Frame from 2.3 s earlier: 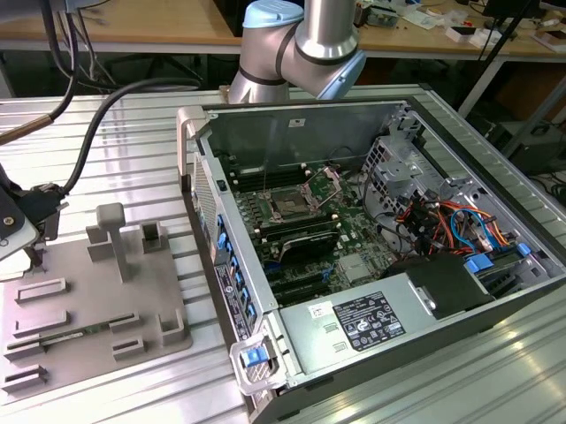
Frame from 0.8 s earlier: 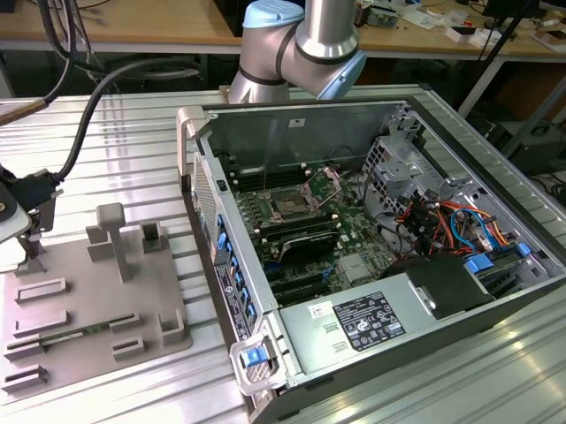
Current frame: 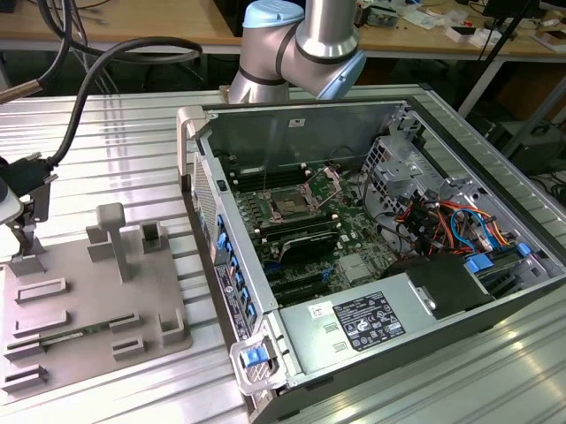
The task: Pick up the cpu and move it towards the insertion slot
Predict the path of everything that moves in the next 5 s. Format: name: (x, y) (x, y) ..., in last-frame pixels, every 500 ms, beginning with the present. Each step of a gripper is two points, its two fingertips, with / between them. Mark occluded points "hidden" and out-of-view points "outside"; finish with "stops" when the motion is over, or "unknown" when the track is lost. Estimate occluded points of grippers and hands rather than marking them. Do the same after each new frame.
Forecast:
square silver CPU: (0, 246) (0, 245) (0, 244) (0, 243) (0, 240) (0, 237) (0, 233) (0, 224) hidden hidden hidden
black two-finger gripper: (0, 261)/(28, 250) (0, 260)/(28, 249) (0, 259)/(27, 248) (0, 258)/(27, 247) (0, 255)/(25, 245) (0, 252)/(22, 242) (0, 248)/(20, 237) (0, 239)/(15, 229) (0, 231)/(9, 221) (0, 222)/(4, 213) (0, 214)/(0, 205)

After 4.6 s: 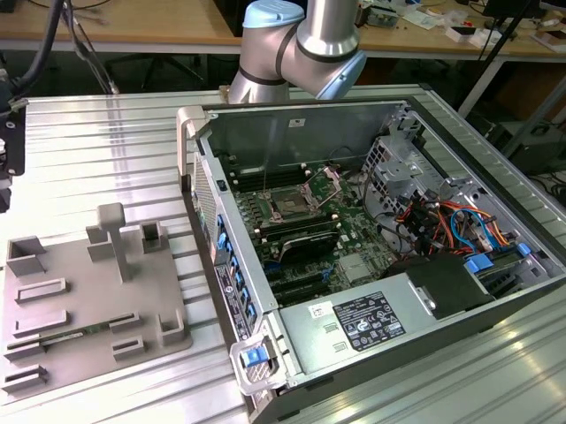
black two-finger gripper: (0, 220)/(4, 211) (0, 214)/(0, 205) outside (0, 200)/(0, 192) (0, 200)/(2, 192) (0, 200)/(4, 192) (0, 199)/(8, 191) (0, 199)/(11, 191) (0, 198)/(14, 190) (0, 198)/(17, 190) (0, 197)/(20, 190)

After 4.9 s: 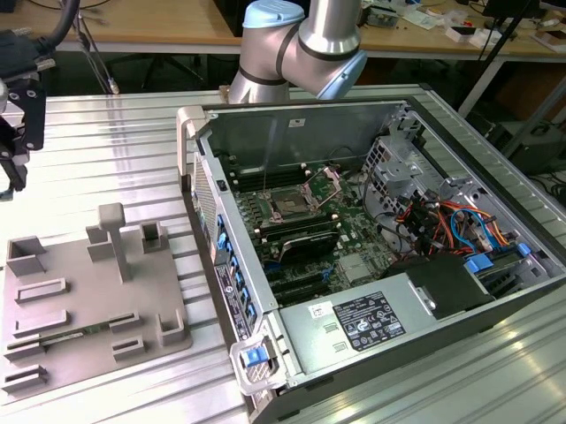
square silver CPU: (0, 182) (0, 181) (0, 181) (1, 180) (4, 179) (9, 179) (13, 178) (18, 178) (22, 177) (26, 177) (31, 177)
black two-finger gripper: (0, 197)/(19, 190) (0, 196)/(24, 189) (0, 196)/(30, 189) (0, 195)/(36, 188) (0, 194)/(42, 187) (0, 194)/(46, 187) (0, 193)/(50, 186) (0, 193)/(54, 186) (0, 192)/(58, 185) (0, 191)/(62, 184) (0, 191)/(68, 184)

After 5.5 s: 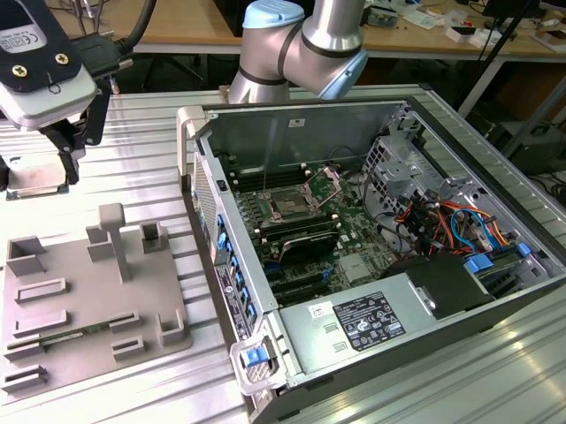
square silver CPU: (37, 176) (43, 175) (49, 175) (56, 174) (63, 174) (70, 173) (76, 172) (83, 171) (89, 170) (96, 170) (101, 169)
black two-finger gripper: (2, 190)/(73, 183) (7, 189)/(78, 182) (13, 188)/(83, 182) (21, 188)/(90, 181) (29, 187)/(97, 180) (36, 186)/(103, 179) (43, 185)/(109, 179) (51, 184)/(116, 178) (58, 184)/(122, 178) (64, 182)/(128, 176) (71, 182)/(133, 175)

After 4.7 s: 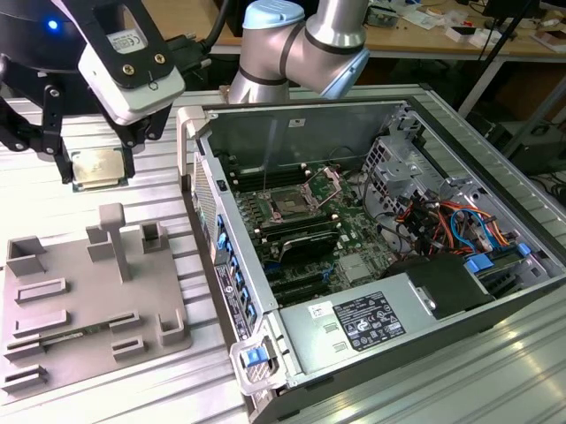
square silver CPU: (98, 170) (104, 169) (109, 168) (114, 168) (120, 167) (125, 167) (130, 166) (135, 165) (140, 165) (146, 164) (150, 163)
black two-finger gripper: (67, 182)/(130, 176) (73, 181)/(135, 175) (78, 181)/(140, 175) (84, 180)/(145, 174) (90, 180)/(150, 173) (95, 179)/(155, 173) (101, 178)/(160, 172) (106, 178)/(164, 172) (111, 177)/(169, 171) (117, 176)/(175, 170) (122, 176)/(180, 170)

